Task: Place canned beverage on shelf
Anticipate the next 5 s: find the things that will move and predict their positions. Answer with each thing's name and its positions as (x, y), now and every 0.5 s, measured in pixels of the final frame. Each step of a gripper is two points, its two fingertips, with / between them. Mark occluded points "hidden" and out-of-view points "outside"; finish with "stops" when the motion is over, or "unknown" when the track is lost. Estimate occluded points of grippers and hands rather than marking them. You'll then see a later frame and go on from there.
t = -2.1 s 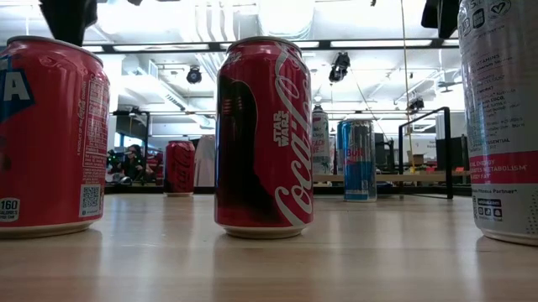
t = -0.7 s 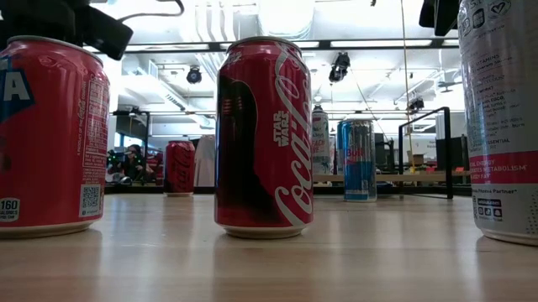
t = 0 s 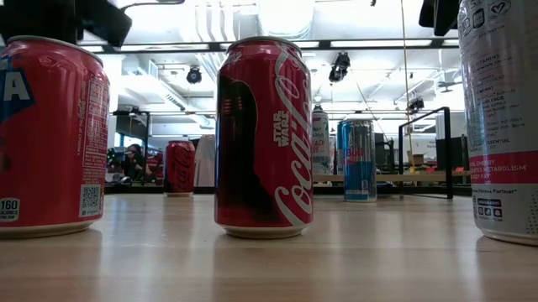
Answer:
red Fanta can: hidden (129, 41) (201, 12) (214, 12) (218, 12) (238, 2) (252, 0) (272, 4) (310, 23) (336, 14) (352, 19)
robot's left gripper: (47, 110)/(39, 103) (124, 26)/(120, 3) outside outside outside outside outside outside outside outside outside
robot's right gripper: (442, 27)/(442, 27) (405, 11)/(404, 11) outside outside outside outside/(257, 24) (252, 8)/(252, 30) (273, 15)/(270, 33) (313, 34)/(312, 49) (329, 14)/(329, 30) (329, 6)/(328, 23)

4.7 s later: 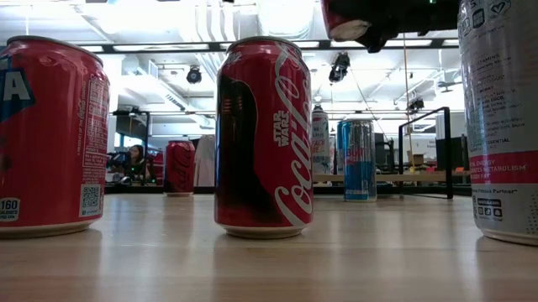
red Fanta can: (345, 8) (357, 27) (366, 39) (360, 22) (356, 11) (356, 10) (354, 13) (346, 20) (340, 46) (333, 72) (326, 98)
robot's left gripper: outside outside outside outside (325, 3)/outside outside outside (339, 3)/outside (330, 32)/(344, 18) (317, 62)/(336, 52) (316, 89)/(336, 80)
robot's right gripper: (330, 7)/(328, 24) (328, 10)/(329, 24) (350, 59)/(367, 67) (336, 30)/(342, 44) (340, 11)/(338, 28) (340, 13)/(337, 30) (340, 14)/(337, 33) (345, 26)/(345, 45) (364, 45)/(367, 58) (366, 30)/(369, 43) (365, 31)/(368, 44)

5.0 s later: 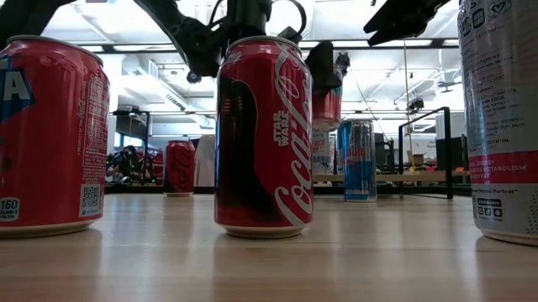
red Fanta can: (326, 98) (324, 104) (323, 106) (323, 117) (322, 112) (325, 117) (332, 119) (332, 121) (332, 128) (331, 137) (331, 141)
robot's left gripper: (316, 89)/(336, 80) (313, 95)/(333, 88) (312, 96)/(332, 89) (312, 104)/(333, 99) (312, 97)/(333, 91) (315, 105)/(336, 100) (324, 107)/(343, 103) (324, 107)/(341, 103) (325, 119)/(343, 115) (324, 127)/(343, 123) (324, 129)/(343, 125)

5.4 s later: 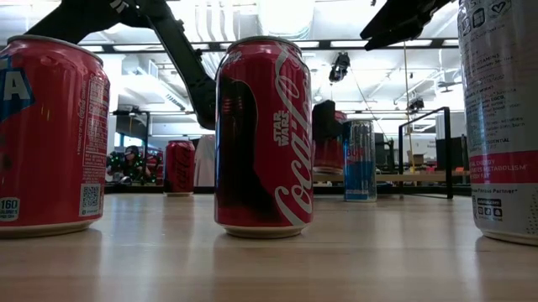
robot's left gripper: (324, 130)/(343, 126) (322, 131)/(342, 127) (322, 132)/(343, 127) (322, 131)/(343, 125) (322, 129)/(343, 123) (322, 130)/(343, 125) (321, 129)/(344, 123) (321, 123)/(344, 116) (319, 107)/(342, 98) (312, 48)/(334, 38) outside
robot's right gripper: (362, 37)/(364, 49) (362, 37)/(364, 49) (362, 37)/(364, 49) (362, 37)/(365, 49) (362, 37)/(365, 49) (362, 37)/(365, 49) (362, 37)/(365, 49) (362, 37)/(365, 49) (362, 37)/(365, 49) (360, 35)/(366, 50) (351, 32)/(357, 48)

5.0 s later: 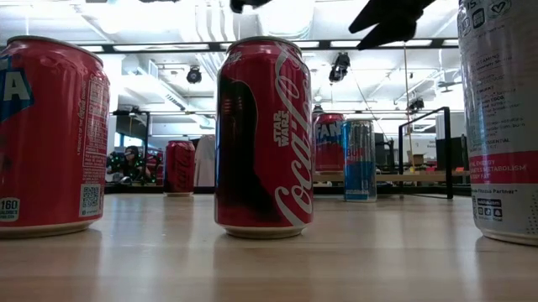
robot's right gripper: (351, 32)/(357, 48) (317, 36)/(326, 48) (304, 64)/(311, 67) (325, 89)/(325, 89) (329, 108)/(329, 108) (333, 112)/(333, 112) (335, 112)/(335, 112) (338, 116)/(338, 116) (340, 116)/(340, 116) (343, 117)/(343, 117) (346, 112)/(346, 112)

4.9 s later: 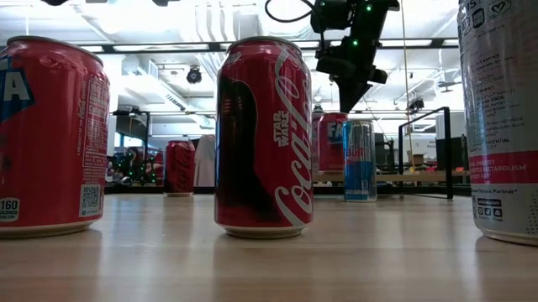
red Fanta can: (334, 143) (334, 143) (335, 143) (336, 143) (343, 143) (344, 143) (344, 143) (344, 143) (345, 143) (349, 143) (352, 143)
robot's right gripper: (346, 114)/(346, 114) (341, 106)/(341, 106) (339, 111)/(339, 111) (341, 116)/(341, 116) (349, 116)/(349, 116) (348, 113)/(348, 113) (351, 110)/(351, 110) (353, 116)/(353, 116) (358, 116)/(358, 116) (363, 116)/(363, 116) (363, 115)/(363, 115)

